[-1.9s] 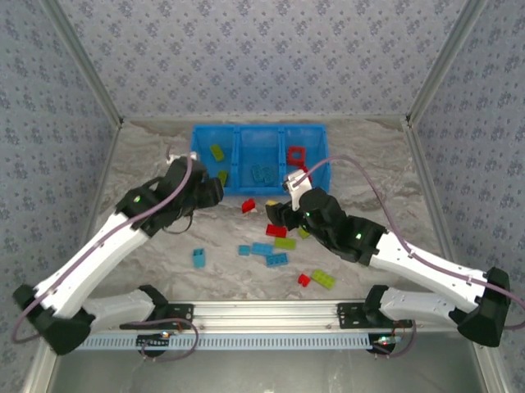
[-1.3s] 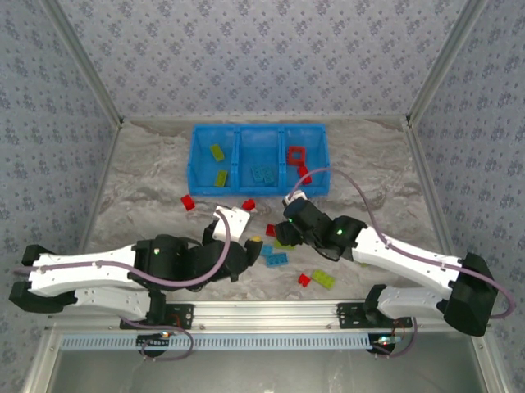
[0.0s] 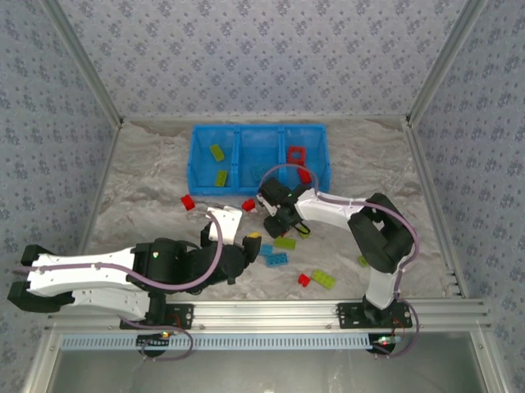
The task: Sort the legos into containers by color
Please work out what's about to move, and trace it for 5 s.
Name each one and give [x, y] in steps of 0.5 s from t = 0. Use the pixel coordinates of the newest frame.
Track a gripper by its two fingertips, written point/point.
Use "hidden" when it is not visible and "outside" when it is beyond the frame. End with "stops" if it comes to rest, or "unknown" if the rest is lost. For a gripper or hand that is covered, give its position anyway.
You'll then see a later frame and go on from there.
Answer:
long red lego brick: [276, 231] [277, 229] hidden hidden hidden hidden [294, 179] stops
robot's left gripper: [232, 225]/[255, 234] [235, 226]/[258, 234] [238, 227]/[262, 236] [261, 204]/[285, 210] [272, 198]/[294, 203] [286, 196]/[309, 203] [224, 219]/[247, 218] [174, 264]/[203, 257] [189, 262]/[204, 259] [195, 259]/[204, 257] [210, 228]/[219, 226]
robot's right gripper: [274, 230]/[284, 222] [271, 225]/[278, 220] [274, 214]/[280, 210] [304, 170]/[311, 169] [294, 171]/[301, 171] [291, 171]/[304, 172] [297, 150]/[314, 148] [257, 277]/[265, 255] [244, 285]/[252, 262] [242, 284]/[251, 260] [240, 260]/[254, 238]

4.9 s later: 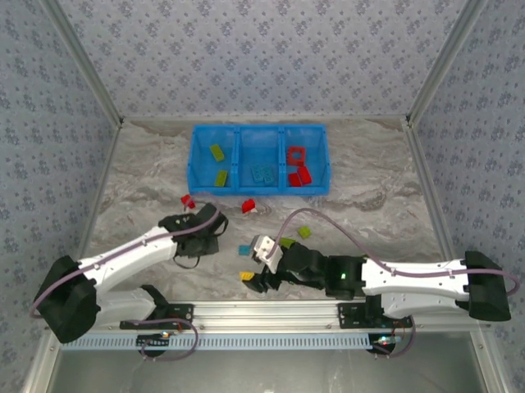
robot's left gripper: [200, 247]/[209, 245] [249, 178]/[257, 177] [249, 172]/[257, 172] [245, 176]/[253, 177] [246, 171]/[259, 172] [231, 140]/[247, 137] [203, 203]/[220, 203] [193, 217]/[209, 220] [197, 217]/[214, 220] [200, 218]/[216, 221] [226, 215]/[242, 221]
robot's right gripper: [242, 273]/[253, 250] [254, 195]/[277, 180] [271, 181]/[295, 172] [276, 186]/[300, 178] [273, 191]/[296, 181] [260, 204]/[282, 193] [244, 206]/[267, 206] [242, 201]/[261, 210] [242, 202]/[259, 212] [248, 203]/[254, 207] [262, 200]/[267, 202]

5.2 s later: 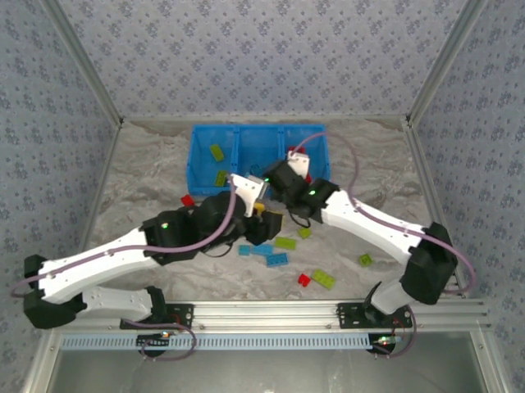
robot's left gripper: [263, 208]/[280, 216] [291, 189]/[309, 195] [283, 190]/[302, 195] [271, 210]/[290, 215] [287, 225]/[304, 234] [295, 224]/[310, 236] [296, 228]/[309, 240] [297, 228]/[303, 233] [238, 185]/[246, 187] [205, 169]/[213, 168] [205, 166]/[217, 166]
robot's right gripper: [282, 184]/[287, 185] [312, 167]/[317, 167] [306, 167]/[312, 167] [305, 148]/[321, 150] [335, 182]/[354, 184] [329, 238]/[344, 235] [330, 245]/[343, 239] [327, 243]/[340, 237] [250, 252]/[262, 233] [194, 208]/[210, 192] [199, 199]/[217, 186]

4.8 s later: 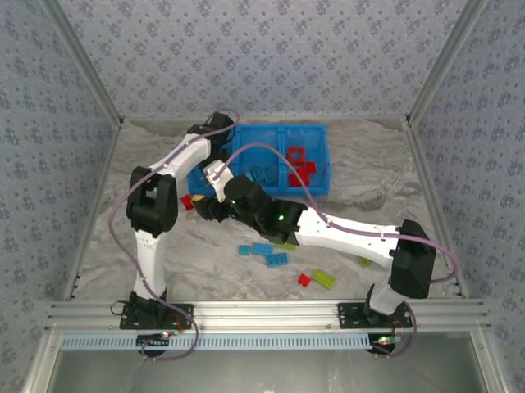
robot's left gripper: [206, 165]/[215, 165] [204, 168]/[217, 168] [180, 147]/[199, 143] [155, 207]/[174, 199] [149, 235]/[167, 229] [149, 241]/[167, 235] [150, 243]/[168, 237] [168, 219]/[184, 213] [253, 186]/[273, 186] [267, 172]/[287, 172] [269, 175]/[289, 175]
robot's right gripper: [197, 197]/[215, 183] [202, 200]/[220, 187] [202, 204]/[219, 191] [182, 216]/[198, 205] [181, 211]/[197, 202] [178, 208]/[193, 201] [187, 208]/[195, 204] [222, 183]/[232, 179] [298, 153]/[307, 153] [302, 148]/[311, 148] [306, 154]/[319, 154]

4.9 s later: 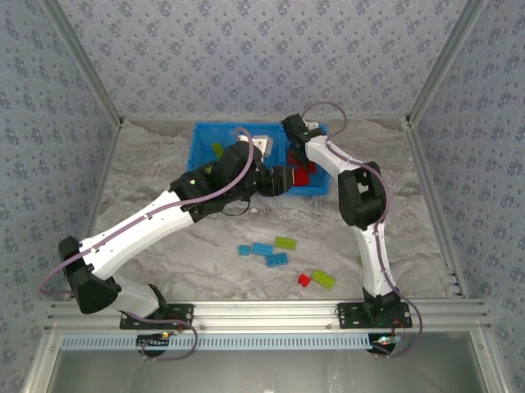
robot's left gripper: [269, 174]/[289, 175] [270, 177]/[290, 178] [279, 185]/[299, 188] [321, 221]/[338, 231] [363, 244]/[378, 261] [361, 249]/[376, 267] [362, 252]/[370, 261] [357, 251]/[363, 258] [329, 238]/[335, 243] [288, 220]/[296, 225] [234, 192]/[242, 193]
robot's right gripper: [308, 153]/[318, 154] [304, 150]/[319, 151] [332, 138]/[351, 141] [349, 208]/[366, 202] [345, 228]/[356, 218] [341, 229]/[352, 220] [339, 227]/[351, 220] [338, 225]/[349, 218] [332, 220]/[344, 214] [323, 215]/[334, 209] [280, 231]/[293, 218]

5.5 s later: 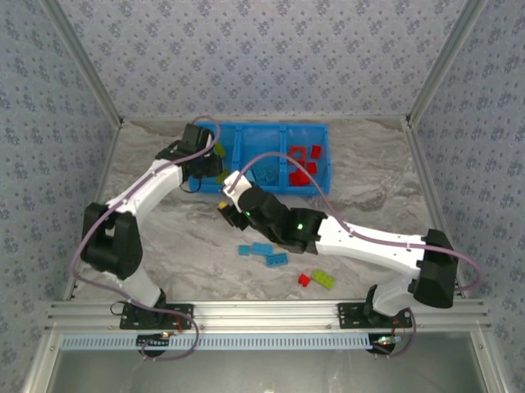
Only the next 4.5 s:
robot's left gripper: [209, 168]/[217, 167] [218, 149]/[226, 148] [221, 150]/[231, 145] [210, 142]/[224, 136] [207, 184]/[227, 184] [205, 243]/[223, 250] [206, 235]/[226, 242] [202, 231]/[222, 237] stops
robot's right gripper: [224, 203]/[239, 189] [226, 181]/[243, 172] [230, 175]/[248, 167] [236, 181]/[253, 173] [260, 210]/[275, 198] [263, 240]/[275, 224] [248, 259]/[258, 241] [238, 257]/[246, 239] [248, 247]/[259, 232] [245, 236]/[261, 225]

